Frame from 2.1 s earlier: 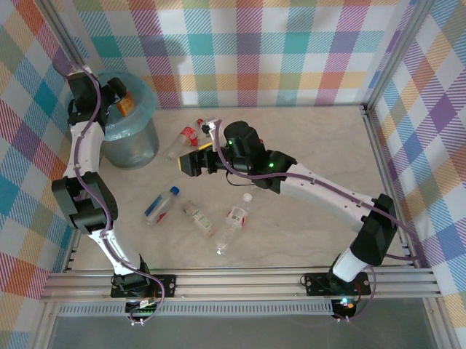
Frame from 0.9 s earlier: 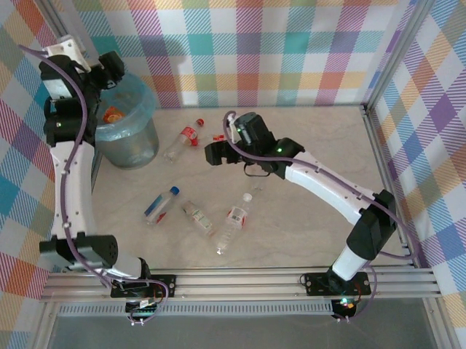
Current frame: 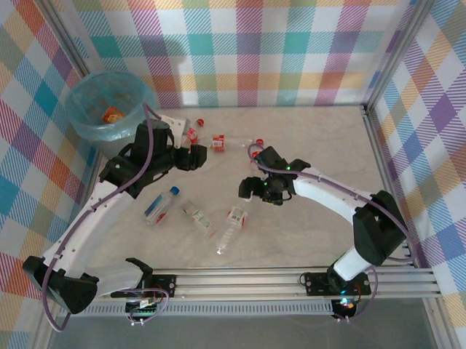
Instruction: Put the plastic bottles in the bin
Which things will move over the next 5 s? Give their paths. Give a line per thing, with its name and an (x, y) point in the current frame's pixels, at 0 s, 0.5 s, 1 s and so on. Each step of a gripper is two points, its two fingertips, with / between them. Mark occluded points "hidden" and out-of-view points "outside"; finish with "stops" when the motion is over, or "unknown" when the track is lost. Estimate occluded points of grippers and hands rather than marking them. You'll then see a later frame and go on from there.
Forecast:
large cola bottle with red cap: (258, 165) (258, 165) (260, 165) (264, 164) (266, 148) (240, 148) (232, 156) (216, 149) (160, 104) (108, 79) (98, 92)
robot's left gripper: (182, 145)/(203, 150) (186, 160)/(207, 163) (179, 163)/(201, 165) (179, 163)/(201, 164) (195, 145)/(213, 143) (214, 126)/(229, 124) (215, 120)/(224, 119) (203, 112)/(210, 111) (122, 63)/(131, 60) (61, 49)/(68, 43) (57, 64)/(64, 58)
robot's right gripper: (244, 194)/(265, 199) (248, 170)/(271, 174) (250, 180)/(268, 182) (259, 177)/(272, 179) (258, 168)/(269, 168) (238, 172)/(246, 167) (232, 182)/(239, 174) (222, 177)/(238, 163) (197, 148)/(214, 140) (144, 132)/(160, 124) (128, 138)/(143, 135)

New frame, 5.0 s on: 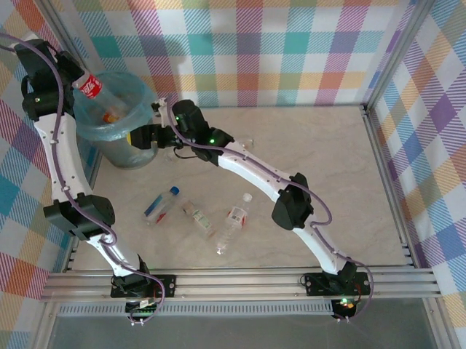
orange-label bottle: (113, 116) (113, 116) (117, 115) (120, 114) (123, 113) stops
large cola bottle with red cap: (97, 93) (101, 105) (104, 111) (107, 118) (109, 121) stops
white-capped bottle with red and white label: (234, 223) (234, 223) (234, 223) (234, 223) (234, 223) (234, 223) (234, 223) (236, 223) (240, 223) (244, 223) (229, 201)
robot's left gripper: (58, 65)/(65, 59) (72, 78)/(79, 74) (93, 106)/(100, 103) (93, 112)/(111, 104) (62, 85)/(89, 73) (148, 131)/(172, 132) (179, 167)/(200, 173) (165, 170)/(188, 173) (163, 169)/(187, 173) (167, 170)/(190, 172) (194, 152)/(215, 153)
robot's right gripper: (128, 138)/(143, 136) (127, 146)/(142, 144) (126, 153)/(142, 150) (130, 157)/(146, 154) (164, 162)/(182, 149) (220, 217)/(232, 192) (228, 224)/(248, 213) (224, 226)/(250, 227) (226, 228)/(250, 230) (235, 229)/(251, 230) (227, 210)/(241, 204)

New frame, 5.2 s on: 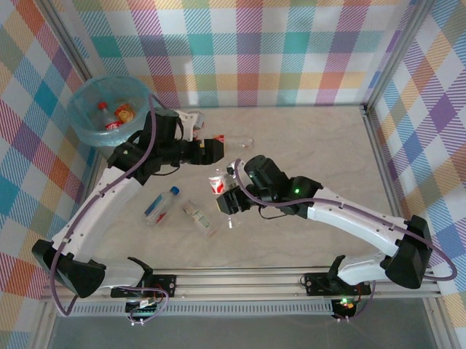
orange-label bottle: (125, 113) (125, 113) hidden (125, 113) (125, 113) (126, 112) (134, 110) stops
white-capped bottle with red and white label: (221, 191) (218, 190) (191, 138) (119, 102) (111, 107) (114, 116) (120, 121) stops
robot's left gripper: (207, 149)/(224, 150) (213, 150)/(219, 149) (168, 95)/(176, 95) (68, 52)/(76, 49) (86, 80)/(93, 77) (100, 100)/(106, 97) (108, 116)/(123, 109) (78, 88)/(103, 76) (121, 118)/(148, 114) (157, 167)/(179, 166) (156, 171)/(178, 170)
robot's right gripper: (218, 202)/(231, 194) (215, 202)/(227, 193) (198, 175)/(219, 158) (179, 168)/(199, 154) (180, 174)/(200, 161) (180, 177)/(200, 164) (180, 178)/(199, 166) (181, 173)/(202, 160) (188, 193)/(208, 182) (192, 230)/(211, 216) (201, 231)/(213, 222)

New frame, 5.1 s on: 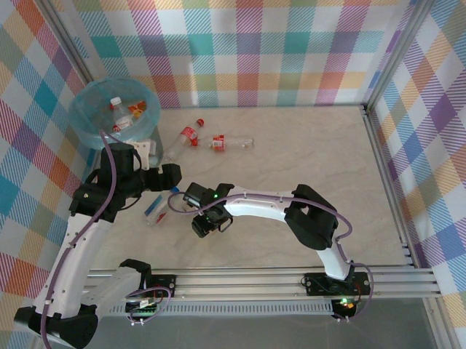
small clear bottle with white and green label: (199, 218) (207, 191) (204, 181) (199, 175) (181, 158) (108, 103) (95, 121) hidden hidden hidden hidden
robot's left gripper: (156, 171)/(178, 170) (172, 160)/(191, 157) (190, 159)/(201, 156) (188, 153)/(196, 151) (162, 125)/(171, 122) (74, 74)/(85, 69) (65, 103)/(75, 97) (78, 106)/(95, 97) (93, 95)/(110, 87) (178, 111)/(196, 113) (185, 138)/(202, 134)
robot's right gripper: (202, 230)/(213, 222) (210, 209)/(222, 200) (207, 196)/(219, 186) (204, 198)/(215, 188) (188, 186)/(209, 167) (159, 171)/(181, 153) (152, 182)/(173, 166) (151, 182)/(172, 166) (158, 178)/(178, 160) (212, 153)/(227, 134) (227, 159)/(239, 142)

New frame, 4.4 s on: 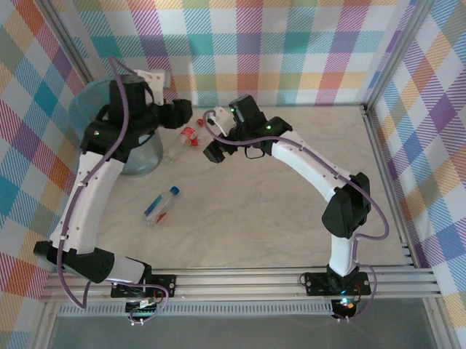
red-capped bottle with red barcode label: (224, 143) (224, 143) (224, 143) (221, 148) (232, 151) (232, 140) (230, 141) (223, 143) (212, 143) (133, 84) (110, 93)
robot's left gripper: (168, 103)/(187, 104) (185, 136)/(202, 133) (185, 142)/(202, 138) (184, 141)/(201, 137) (187, 139)/(204, 134) (196, 119)/(210, 112) (203, 112)/(207, 109) (194, 110)/(198, 107) (182, 113)/(186, 110) (89, 57)/(95, 52) (68, 64)/(74, 59)
robot's right gripper: (206, 152)/(223, 133) (225, 160)/(236, 143) (228, 152)/(239, 134) (234, 160)/(241, 147) (246, 165)/(254, 154) (242, 162)/(250, 151) (241, 164)/(248, 152) (234, 168)/(241, 155) (227, 166)/(240, 146) (210, 137)/(228, 124) (147, 155)/(162, 139)

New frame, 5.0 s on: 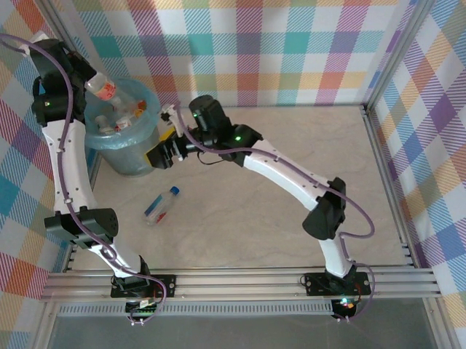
white-capped bottle with red and white label: (123, 120) (121, 121) (115, 124) (112, 126) (104, 128) stops
red-capped bottle with red barcode label: (110, 93) (127, 109) (130, 112) (129, 114) (126, 117) stops
blue-capped bottle: (161, 206) (161, 206) (161, 206) (161, 206) (161, 206) (161, 206) (161, 206) (161, 206) (161, 204) (173, 201) (184, 189)
robot's left gripper: (69, 64)/(75, 60) (104, 84)/(110, 81) (113, 86)/(119, 84) (113, 89)/(119, 86) (109, 108)/(129, 100) (82, 85)/(107, 73) (108, 153)/(134, 145) (88, 190)/(116, 178) (85, 196)/(113, 184) (87, 196)/(116, 183) (125, 168)/(147, 159)
robot's right gripper: (147, 155)/(161, 140) (154, 174)/(169, 161) (157, 176)/(172, 163) (158, 178)/(173, 164) (159, 178)/(174, 164) (162, 170)/(180, 156) (169, 183)/(191, 179) (145, 220)/(172, 220) (147, 212)/(172, 215) (167, 212)/(182, 213) (182, 206)/(196, 203)

